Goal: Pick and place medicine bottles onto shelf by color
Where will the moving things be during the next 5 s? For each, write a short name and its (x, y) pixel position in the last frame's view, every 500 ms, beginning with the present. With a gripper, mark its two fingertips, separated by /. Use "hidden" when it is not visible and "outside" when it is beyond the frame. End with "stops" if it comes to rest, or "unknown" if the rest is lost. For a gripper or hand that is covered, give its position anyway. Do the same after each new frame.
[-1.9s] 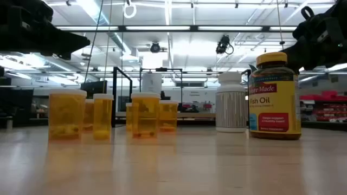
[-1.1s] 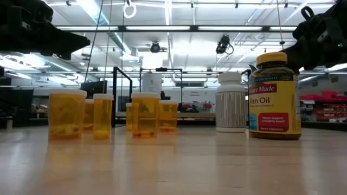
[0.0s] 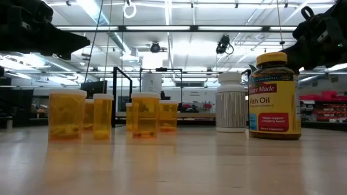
robot's left gripper: (90, 43)/(87, 41) (90, 43)/(87, 41) (90, 43)/(87, 41) (90, 43)/(87, 41) (90, 43)/(87, 41) (89, 25)/(87, 21) (87, 9)/(86, 5) (86, 43)/(85, 36) (81, 71)/(76, 62) (85, 94)/(79, 91) (95, 109)/(87, 109)

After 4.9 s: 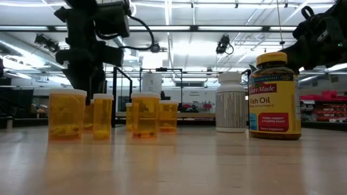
small amber pill bottle: (90, 115) (94, 109) (101, 99) (113, 87) (145, 68) (155, 81) (150, 98) hidden hidden hidden hidden
robot's left gripper: (95, 107)/(87, 106) (93, 119)/(85, 120) (93, 119)/(88, 120) (116, 89)/(113, 88) (150, 69)/(150, 67) (156, 86)/(157, 86) (147, 102)/(148, 101) (145, 107)/(147, 107) (144, 108)/(146, 108) (146, 99)/(149, 99) (155, 80)/(158, 78)

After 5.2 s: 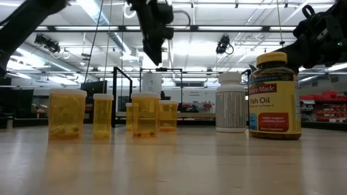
large amber pill bottle: (67, 115) (67, 115) (67, 115) (67, 115) (67, 115) (67, 115) (71, 115) (73, 115) (74, 115) (76, 115) (80, 109)
robot's left gripper: (158, 66)/(160, 63) (160, 43)/(161, 37) (145, 58)/(137, 50) (104, 63)/(91, 53) (69, 72)/(49, 61) (61, 87)/(37, 80) (58, 101)/(32, 98) (68, 109)/(46, 109) (70, 126)/(49, 128) (83, 124)/(70, 127) (83, 124)/(73, 126)
robot's right gripper: (266, 56)/(264, 58) (266, 56)/(264, 58) (266, 56)/(264, 58) (265, 53)/(264, 56) (265, 53)/(264, 56) (265, 52)/(264, 54) (265, 50)/(264, 52) stops

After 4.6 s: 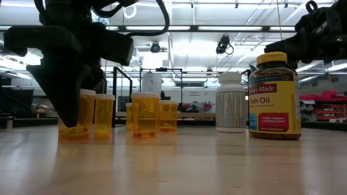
large amber pill bottle: (76, 115) (80, 108) (84, 100) (95, 92) (117, 85) (138, 78) (155, 70) (148, 85) (143, 98) (141, 101) (140, 101)
robot's left gripper: (84, 124)/(72, 126) (82, 124)/(71, 126) (76, 119)/(63, 119) (105, 99)/(98, 96) (121, 93)/(117, 91) (142, 83)/(141, 81) (158, 75)/(159, 74) (150, 92)/(150, 92) (143, 106)/(143, 105) (140, 106)/(140, 106) (139, 104)/(138, 106)

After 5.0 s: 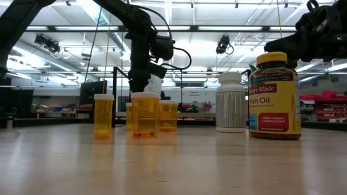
amber pill bottle with white cap: (168, 116) (168, 116) (168, 116) (168, 116) (168, 116) (168, 116) (168, 116) (166, 114) (165, 105) (167, 86) (170, 76)
robot's left gripper: (139, 104)/(138, 106) (144, 96)/(142, 99) (162, 83)/(160, 79) (171, 87)/(164, 81) (174, 92)/(166, 88) (174, 113)/(166, 111) (174, 122)/(167, 121) (172, 122)/(168, 122) (171, 109)/(168, 109) (169, 92)/(167, 91) (174, 76)/(175, 76)

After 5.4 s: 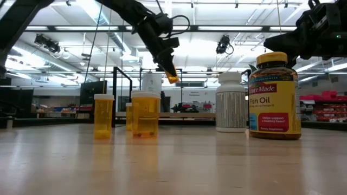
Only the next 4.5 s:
amber pill bottle with white cap: (170, 74) (168, 89) (165, 102) (162, 103) stops
robot's left gripper: (174, 76)/(176, 76) (171, 94)/(172, 94) (167, 106)/(168, 106) (163, 107)/(164, 107) (162, 107)/(164, 107) (163, 103)/(165, 103) (176, 89)/(177, 89) (182, 59)/(180, 54) (173, 42)/(164, 27) (138, 72)/(125, 65)

